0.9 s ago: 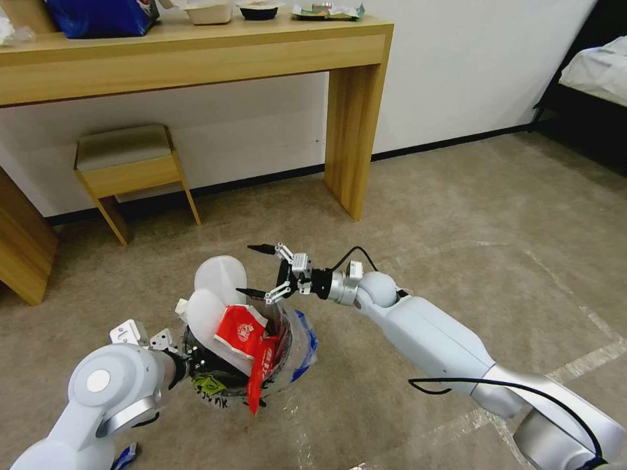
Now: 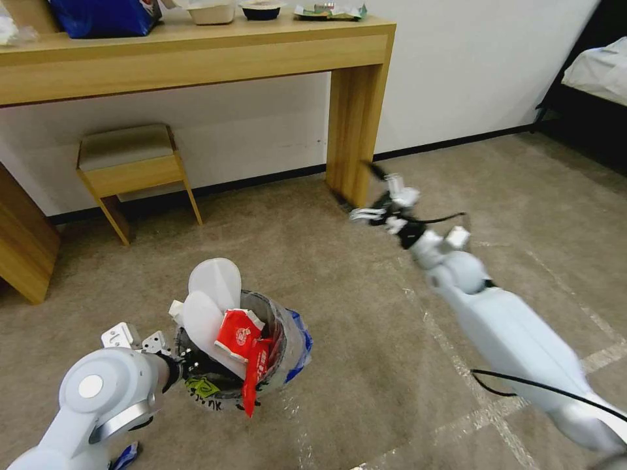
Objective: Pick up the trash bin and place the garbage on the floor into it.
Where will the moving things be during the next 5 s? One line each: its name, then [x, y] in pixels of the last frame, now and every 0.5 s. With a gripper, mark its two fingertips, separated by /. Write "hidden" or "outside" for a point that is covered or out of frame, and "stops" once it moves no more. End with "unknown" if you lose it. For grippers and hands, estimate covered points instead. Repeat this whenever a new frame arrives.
trash bin with plastic liner: [243, 351] [245, 351] [248, 351] [249, 351] [248, 352] [248, 353] [246, 361] [244, 368] [240, 377] [236, 386] [234, 388]
robot's left gripper: [196, 365]/[196, 365] [197, 363]/[197, 363] [200, 363]/[200, 363] [200, 365]/[200, 365] [199, 366]/[199, 366] [199, 368]/[200, 368] [200, 376]/[200, 376] [195, 384]/[195, 384] [193, 394]/[193, 394] [189, 400]/[189, 400] [187, 405]/[195, 399]
robot's right gripper: [370, 161]/[339, 189] [500, 198]/[454, 214] [523, 260]/[475, 266] [513, 259]/[466, 266] [503, 258]/[458, 265] [498, 263]/[454, 269] [509, 272]/[464, 277] [506, 278]/[461, 283] [499, 292]/[455, 296] [495, 298]/[452, 302] [493, 299]/[450, 304]

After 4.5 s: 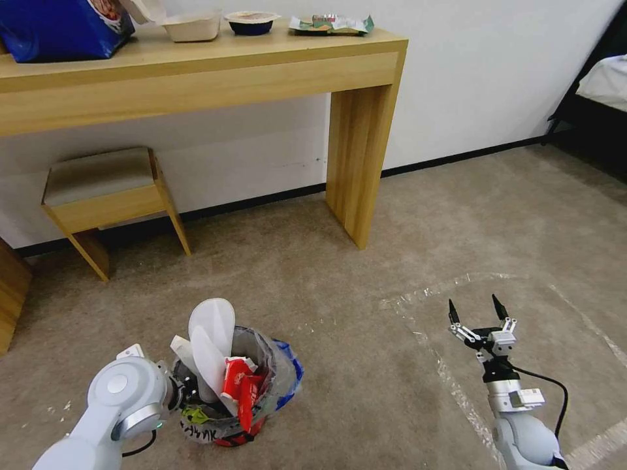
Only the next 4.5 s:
robot's left gripper: [189, 400]/[189, 400] [187, 405]/[195, 399] [179, 416]/[207, 395] [145, 436]/[190, 406] [99, 466]/[155, 429] [77, 454]/[140, 418] [95, 346]/[151, 328] [72, 289]/[131, 278] [77, 287]/[134, 276] unknown
robot's right gripper: [495, 298]/[452, 302] [493, 299]/[450, 304] [493, 299]/[450, 304] [492, 295]/[449, 300] [492, 284]/[450, 291] [487, 278]/[447, 283] [511, 281]/[467, 281] [520, 262]/[473, 260] [508, 264]/[461, 262] unknown

